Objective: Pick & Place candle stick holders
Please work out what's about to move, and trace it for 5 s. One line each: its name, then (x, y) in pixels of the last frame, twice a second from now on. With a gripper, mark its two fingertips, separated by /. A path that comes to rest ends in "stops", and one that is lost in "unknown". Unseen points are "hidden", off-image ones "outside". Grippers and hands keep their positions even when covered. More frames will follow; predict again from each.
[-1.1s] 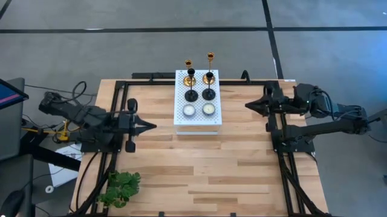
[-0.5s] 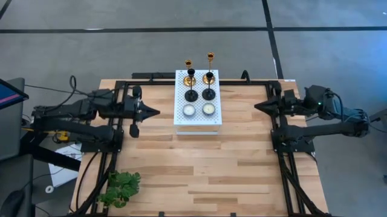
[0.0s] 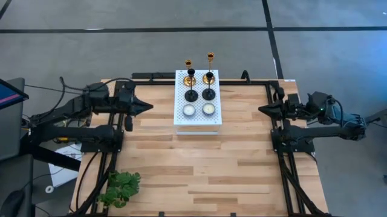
left gripper: (154, 107)/(154, 107) (140, 108)/(140, 108) (145, 110)/(145, 110) (150, 113)/(150, 113) (153, 116)/(153, 116) stops
right gripper: (258, 109)/(258, 108) (258, 108)/(258, 107) (257, 108)/(257, 107) (254, 108)/(254, 108) (246, 113)/(246, 113) (240, 121)/(240, 120) (240, 129)/(240, 128) stops

